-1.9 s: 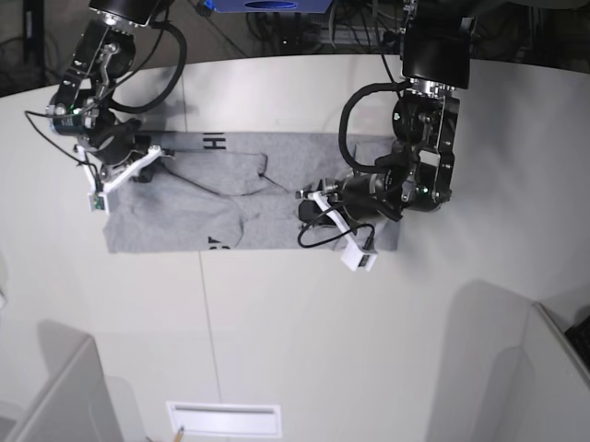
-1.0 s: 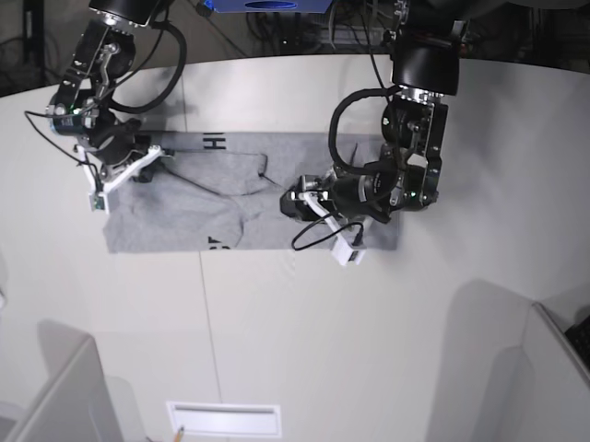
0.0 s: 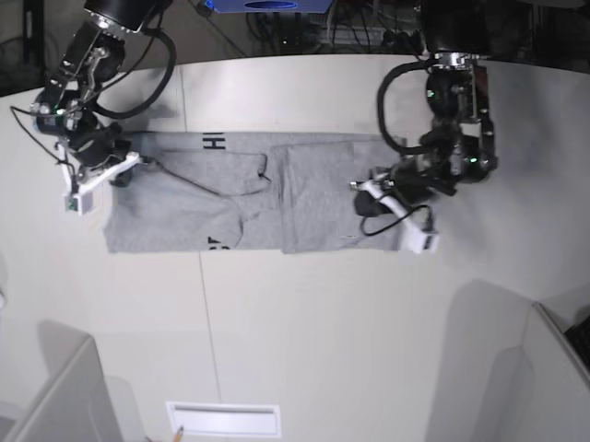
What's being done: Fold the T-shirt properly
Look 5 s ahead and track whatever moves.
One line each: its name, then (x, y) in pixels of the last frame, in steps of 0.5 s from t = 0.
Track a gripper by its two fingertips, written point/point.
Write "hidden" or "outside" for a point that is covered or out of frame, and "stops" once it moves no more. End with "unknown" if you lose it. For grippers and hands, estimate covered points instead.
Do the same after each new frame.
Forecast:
grey T-shirt with black lettering: (254, 192) (254, 192) (254, 192) (256, 193) (259, 193) (254, 195) (269, 206) (299, 206) (313, 204) (319, 203) (321, 202)
robot's left gripper: (362, 212)/(362, 212) (523, 178)/(523, 178) (527, 171)/(527, 171) (458, 193)/(458, 193) (433, 187)/(433, 187) (371, 183)/(371, 183) (372, 188)/(372, 188) (389, 177)/(389, 177) (391, 171)/(391, 171) (395, 168)/(395, 168) (451, 171)/(451, 171)
robot's right gripper: (119, 190)/(119, 190) (126, 218)/(96, 208) (131, 209)/(106, 198) (167, 211)/(142, 201) (166, 204)/(163, 203) (159, 218)/(156, 218) (195, 244)/(192, 244) (264, 246)/(260, 247) (309, 243)/(305, 244) (323, 230)/(320, 231) (330, 223)/(326, 224)

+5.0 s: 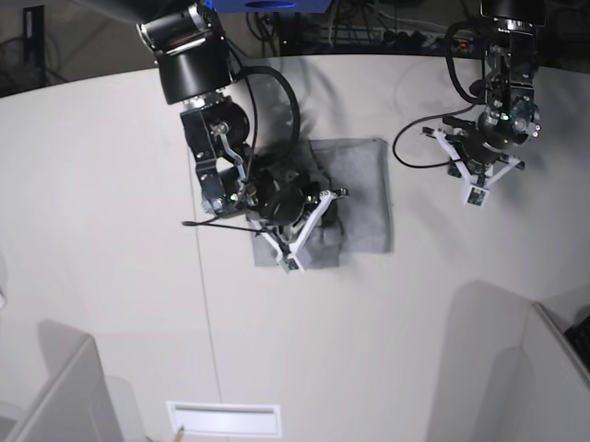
grey T-shirt with black lettering: (321, 202) (322, 201) (323, 200) (325, 198) (326, 196) (326, 196) (326, 196) (322, 194) (305, 174) (289, 165) (278, 172)
robot's left gripper: (451, 171)/(451, 171) (512, 166)/(512, 166) (511, 168)/(511, 168) (506, 166)/(505, 166) (449, 181)/(429, 176) (417, 190)/(383, 186) (392, 198)/(360, 198) (351, 191)/(345, 191) (323, 178)/(318, 174) (309, 191)/(308, 183) (289, 199)/(290, 192)
robot's right gripper: (330, 223)/(326, 224) (349, 228)/(316, 235) (424, 207)/(390, 220) (349, 251)/(343, 251) (232, 223)/(232, 223) (217, 197)/(216, 197) (209, 188)/(209, 188) (156, 171)/(156, 171) (104, 144)/(104, 144) (83, 126)/(83, 126) (98, 103)/(98, 103)

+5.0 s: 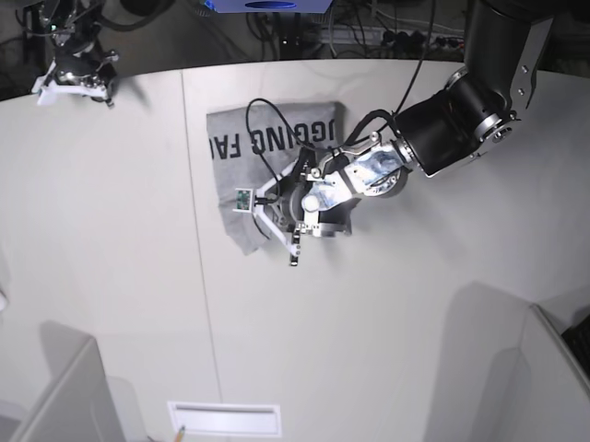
grey T-shirt with black lettering: (278, 172) (265, 176) (263, 175) (261, 171) (254, 167) stops
robot's left gripper: (289, 199)/(290, 192) (272, 198)/(273, 191) (269, 197)/(271, 190) (265, 198)/(266, 191) (246, 217)/(253, 187) (231, 274)/(232, 238) (306, 224)/(306, 224) (331, 111)/(331, 111) (356, 8)/(356, 8) outside outside
robot's right gripper: (98, 103)/(98, 103) (98, 100)/(97, 99) (98, 99)/(98, 99) (98, 99)/(98, 99) (114, 106)/(114, 106) (110, 110)/(109, 110) (102, 108)/(102, 108) (59, 64)/(59, 64) outside outside (188, 8)/(187, 8)

